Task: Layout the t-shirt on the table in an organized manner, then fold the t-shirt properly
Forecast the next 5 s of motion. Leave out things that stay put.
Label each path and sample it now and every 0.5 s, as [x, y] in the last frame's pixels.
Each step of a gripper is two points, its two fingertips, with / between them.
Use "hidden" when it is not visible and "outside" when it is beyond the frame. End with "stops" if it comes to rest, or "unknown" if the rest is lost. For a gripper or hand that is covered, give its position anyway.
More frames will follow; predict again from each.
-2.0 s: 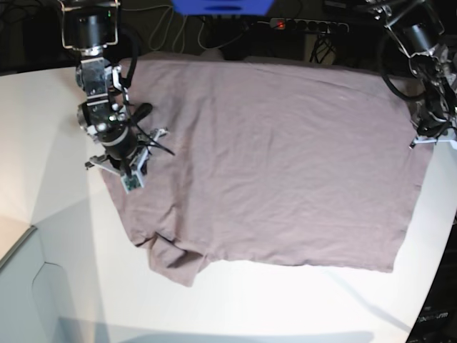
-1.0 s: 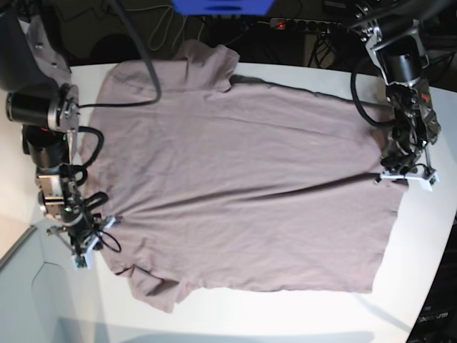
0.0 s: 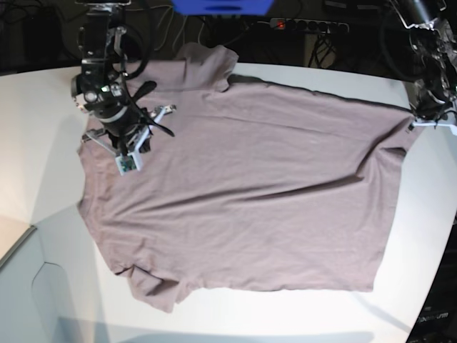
mauve t-shirt: [237, 182] [236, 184] [231, 194] [231, 194] [231, 194] [231, 194] [231, 194] [231, 194] [231, 194] [230, 190] [233, 186]
robot's left gripper: [419, 118]/[419, 118] [416, 116]/[416, 116] [407, 107]/[407, 107] [412, 107]/[409, 110] [415, 106]/[405, 119] [415, 108]/[404, 121] [408, 114]/[408, 115] [409, 114]/[409, 115] [410, 115]/[410, 116] [425, 136]/[424, 137] [444, 124]/[443, 125]
robot's right gripper: [146, 151]/[145, 151] [133, 159]/[132, 159] [121, 183]/[120, 183] [118, 169]/[116, 170] [139, 114]/[118, 122] [142, 91]/[118, 100] [129, 92]/[103, 100] [113, 116]/[89, 121] [107, 118]/[106, 118] [91, 114]/[89, 114] [92, 107]/[90, 108]

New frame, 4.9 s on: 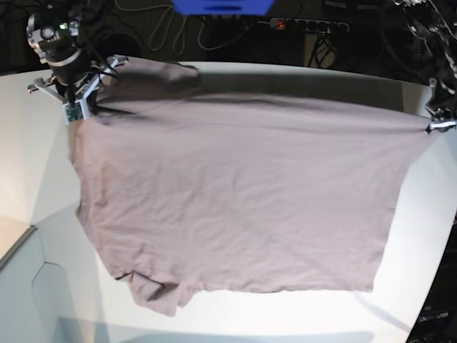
mauve t-shirt: [233, 185] [234, 187] [234, 209] [235, 218] [233, 219] [233, 219] [233, 219] [233, 218] [232, 215] [230, 212] [230, 207]
robot's left gripper: [442, 126]/[442, 127] [446, 138]/[445, 139] [435, 174]/[435, 175] [421, 206]/[421, 207] [418, 206]/[415, 212] [430, 187]/[418, 211] [408, 151]/[397, 173] [398, 160]/[386, 179] [394, 167]/[394, 168] [414, 179]/[413, 180] [433, 219]/[432, 219]
robot's right gripper: [91, 107]/[90, 107] [98, 122]/[96, 122] [100, 162]/[99, 162] [105, 198]/[103, 198] [104, 202]/[100, 203] [82, 208]/[64, 210] [97, 171]/[80, 173] [92, 161]/[75, 163] [91, 157]/[77, 159] [76, 150]/[73, 151] [66, 216]/[63, 217]

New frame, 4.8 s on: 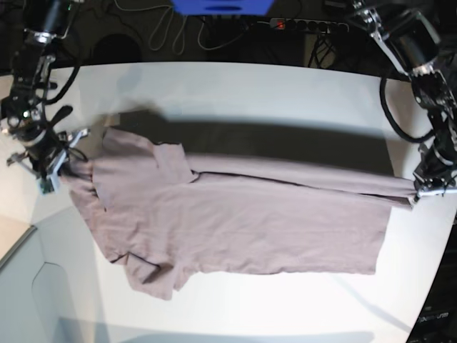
mauve t-shirt: [228, 214] [233, 197] [238, 181] [241, 170] [243, 166] stops
robot's left gripper: [423, 191]/[422, 191] [422, 196]/[421, 197] [413, 137]/[413, 137] [419, 115]/[419, 116] [419, 116]/[418, 116] stops
robot's right gripper: [67, 171]/[64, 172] [69, 192]/[67, 193] [78, 133]/[75, 135] [80, 113]/[77, 114] [69, 106]/[50, 110] [125, 80]/[104, 85] [148, 69]/[128, 75] [154, 72]/[146, 74] [133, 129]/[133, 129] [142, 187]/[141, 187] [131, 209]/[130, 209]

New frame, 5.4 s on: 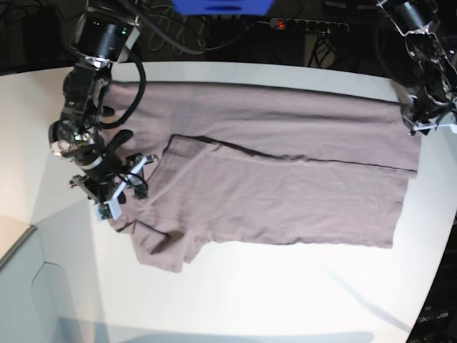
mauve t-shirt: [243, 167] [243, 167] [243, 167] [244, 165] [245, 161] [243, 158] [241, 155] stops
robot's left gripper: [420, 111]/[412, 126] [442, 171]/[424, 197] [407, 148]/[386, 170] [399, 127]/[380, 149] [404, 105]/[383, 126] [405, 102]/[383, 122] [423, 174]/[399, 196] [426, 199]/[407, 223] [422, 195]/[399, 214] [415, 202]/[389, 215] [406, 196]/[385, 205]
robot's right gripper: [143, 195]/[125, 199] [128, 204]/[111, 208] [118, 154]/[103, 159] [128, 122]/[114, 126] [130, 101]/[116, 106] [117, 93]/[103, 98] [110, 193]/[95, 196] [111, 211]/[94, 214] [118, 209]/[100, 209] [114, 206]/[109, 206] [113, 205]/[111, 205]

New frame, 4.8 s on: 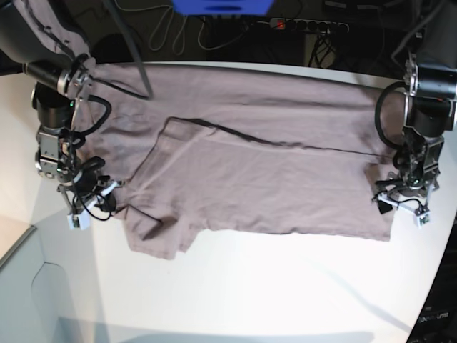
mauve t-shirt: [241, 154] [241, 154] [241, 153] [241, 151] [241, 150] [242, 143] [241, 133] [238, 123] [236, 119] stops
robot's left gripper: [414, 193]/[387, 204] [397, 199]/[388, 203] [391, 197]/[390, 198] [398, 200]/[398, 201] [397, 207]/[396, 208] [410, 201]/[409, 201] [414, 192]/[413, 193] [410, 157]/[409, 158] [408, 141]/[404, 144] [439, 157]/[426, 167] [426, 168]/[415, 179]
robot's right gripper: [113, 205]/[111, 205] [113, 205]/[111, 205] [111, 206]/[109, 206] [107, 210]/[105, 211] [116, 202]/[114, 203] [106, 196]/[104, 197] [92, 173]/[90, 173] [91, 148]/[89, 149] [95, 131]/[90, 131] [92, 142]/[77, 144] [91, 160]/[75, 162]

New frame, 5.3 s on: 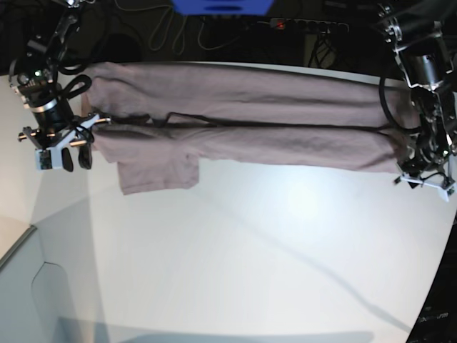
mauve t-shirt: [235, 119] [235, 119] [235, 119] [236, 120] [242, 123] [245, 135] [249, 151] [250, 144] [249, 128] [246, 123] [245, 121]
robot's left gripper: [421, 169]/[408, 179] [406, 170]/[392, 178] [402, 172]/[398, 174] [402, 174]/[401, 174] [407, 192]/[406, 192] [408, 201]/[408, 202] [416, 238]/[415, 239] [418, 224]/[418, 224] [421, 200]/[420, 200] [427, 154]/[426, 155] [419, 135]/[419, 136]
robot's right gripper: [89, 166]/[74, 168] [89, 166]/[74, 168] [93, 193]/[77, 195] [128, 191]/[111, 197] [136, 180]/[118, 187] [117, 224]/[116, 224] [108, 249]/[107, 249] [106, 202]/[105, 203] [107, 157]/[106, 158] [123, 117]/[122, 117] [120, 94]/[119, 95]

